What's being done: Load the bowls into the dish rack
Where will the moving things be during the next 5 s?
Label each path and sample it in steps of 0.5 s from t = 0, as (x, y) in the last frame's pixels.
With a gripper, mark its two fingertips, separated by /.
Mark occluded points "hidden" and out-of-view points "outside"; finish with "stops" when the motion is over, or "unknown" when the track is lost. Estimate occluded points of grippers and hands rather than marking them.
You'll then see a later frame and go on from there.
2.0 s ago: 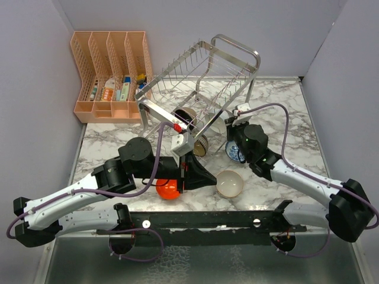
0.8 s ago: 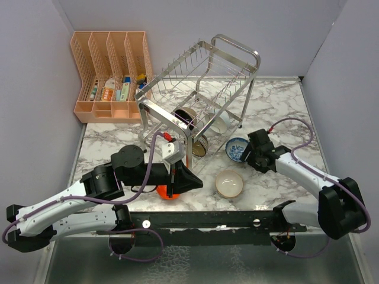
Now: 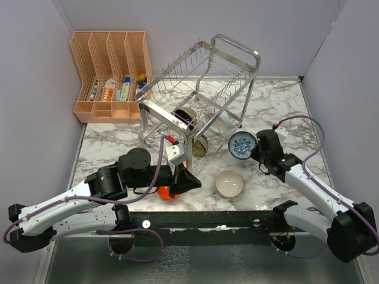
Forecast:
blue floral bowl: (242, 145) (224, 133) (216, 124) (204, 125) (203, 129) (203, 134) (204, 135) (206, 131) (212, 124) stops
robot's left gripper: (202, 184)/(202, 185) (195, 181)/(195, 181) (184, 177)/(185, 179) (170, 170)/(177, 176) (168, 170)/(175, 176) (168, 169)/(174, 176) (168, 170)/(175, 176) stops
robot's right gripper: (254, 150)/(254, 150) (239, 131)/(239, 131) (235, 117)/(235, 117) (219, 122)/(219, 122) (218, 124)/(218, 124) (216, 129)/(216, 129) (210, 132)/(216, 128) (210, 127)/(223, 122) (208, 125)/(223, 120) (204, 131)/(219, 125) (220, 134)/(235, 134)

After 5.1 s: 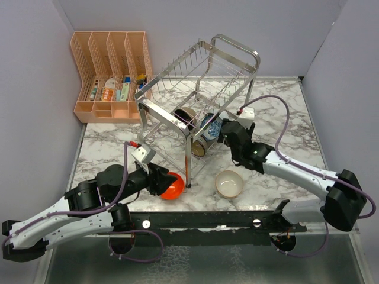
blue floral bowl: (211, 127) (211, 127) (210, 127) (209, 129) (207, 132) (203, 134) (201, 135) (201, 135) (202, 136) (203, 138) (203, 139)
robot's left gripper: (170, 170)/(177, 177) (169, 171)/(176, 177) (169, 172)/(175, 178) (168, 172)/(176, 179) (170, 172)/(177, 178) (170, 172)/(177, 179) (170, 172)/(177, 178) (170, 172)/(177, 178) (169, 172)/(177, 178) (168, 172)/(176, 177) (161, 166)/(170, 170)
robot's right gripper: (223, 130)/(238, 132) (218, 129)/(227, 132) (218, 132)/(222, 134) (221, 133)/(221, 133) (221, 133)/(221, 133) (215, 134)/(215, 134) (211, 137)/(213, 137) (209, 137)/(217, 135) (211, 134)/(222, 132) (212, 141)/(224, 139) (220, 141)/(233, 141)

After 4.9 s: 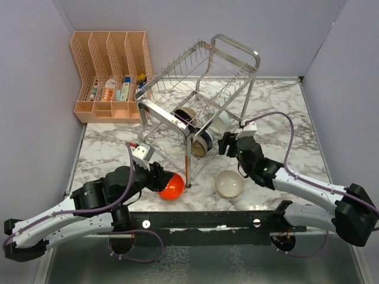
cream bowl with dark stripes: (229, 183) (229, 183) (229, 183) (229, 184) (230, 184) (233, 153) (238, 86) (231, 58) (218, 50) (209, 49) (205, 55)
robot's left gripper: (165, 168)/(173, 172) (155, 161)/(165, 162) (158, 160)/(169, 161) (154, 159)/(164, 160) (156, 160)/(167, 162) (155, 158)/(166, 160) (153, 157)/(164, 159) (151, 155)/(162, 157) (148, 154)/(159, 156) stops
robot's right gripper: (220, 140)/(233, 139) (223, 139)/(236, 140) (228, 148)/(243, 150) (233, 182)/(246, 186) (238, 187)/(240, 188) (245, 170)/(245, 170) (259, 90)/(259, 90) (213, 36)/(213, 36) (213, 47)/(213, 47) (226, 41)/(226, 41) (212, 46)/(212, 46)

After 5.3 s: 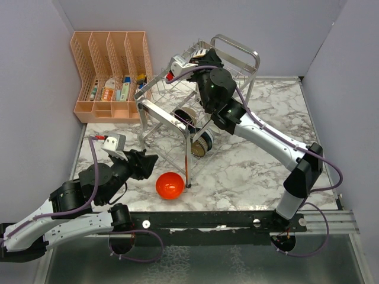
cream bowl with dark stripes: (203, 59) (201, 63) (199, 69) (199, 73) (198, 76) hidden hidden hidden (196, 72) (195, 78) (193, 87)
robot's left gripper: (146, 152)/(157, 155) (146, 152)/(157, 155) (146, 152)/(158, 155) (148, 152)/(159, 155) (147, 152)/(159, 155) (143, 150)/(154, 153) (140, 151)/(151, 154) (139, 152)/(151, 154) (140, 149)/(152, 152) (143, 146)/(154, 149) (141, 144)/(152, 148)
robot's right gripper: (208, 51)/(209, 49) (200, 52)/(204, 47) (203, 64)/(207, 58) (202, 78)/(211, 66) (192, 76)/(204, 59) (174, 90)/(182, 76) (180, 86)/(188, 76) (188, 88)/(188, 88) (186, 82)/(187, 82) (173, 91)/(173, 91) (178, 81)/(178, 81)

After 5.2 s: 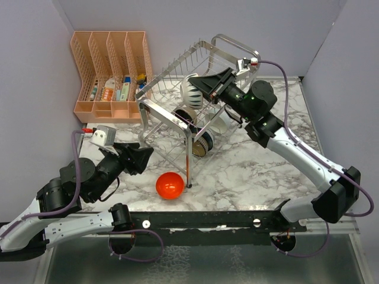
cream bowl with dark stripes: (192, 92) (190, 94) (179, 97) (181, 97) (181, 97) (186, 91) (198, 78) (206, 68) (207, 66) (206, 65) (197, 71)
robot's left gripper: (141, 143)/(153, 147) (142, 143)/(154, 147) (146, 142)/(158, 146) (149, 138)/(161, 142) (146, 139)/(159, 143) (141, 140)/(153, 144) (141, 140)/(153, 144) (141, 140)/(153, 144) (141, 140)/(153, 144) (138, 142)/(150, 146) (138, 142)/(149, 146)
robot's right gripper: (190, 79)/(191, 80) (218, 73)/(219, 78) (218, 62)/(224, 66) (188, 68)/(200, 65) (191, 84)/(202, 80) (189, 91)/(193, 90) (198, 80)/(198, 80) (221, 63)/(221, 63) (231, 56)/(231, 56) (214, 59)/(215, 58) (204, 63)/(206, 62)

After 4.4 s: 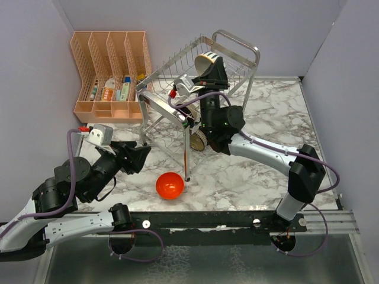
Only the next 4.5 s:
cream bowl with dark stripes: (208, 63) (199, 70) (187, 79) (188, 88) (191, 86) (194, 83) (196, 83) (170, 91) (177, 91) (177, 91)
robot's left gripper: (138, 142)/(150, 146) (138, 142)/(150, 146) (139, 141)/(151, 146) (143, 139)/(155, 143) (142, 136)/(153, 140) (143, 133)/(155, 137) (144, 133)/(155, 137) (145, 133)/(156, 137) (146, 131)/(156, 135) (165, 94)/(179, 101)
robot's right gripper: (217, 57)/(217, 57) (207, 63)/(208, 62) (200, 71)/(200, 71) (205, 79)/(205, 79) (209, 59)/(209, 59) (205, 71)/(208, 69) (199, 73)/(207, 65) (193, 91)/(201, 80) (200, 76)/(213, 65) (209, 85)/(224, 77)

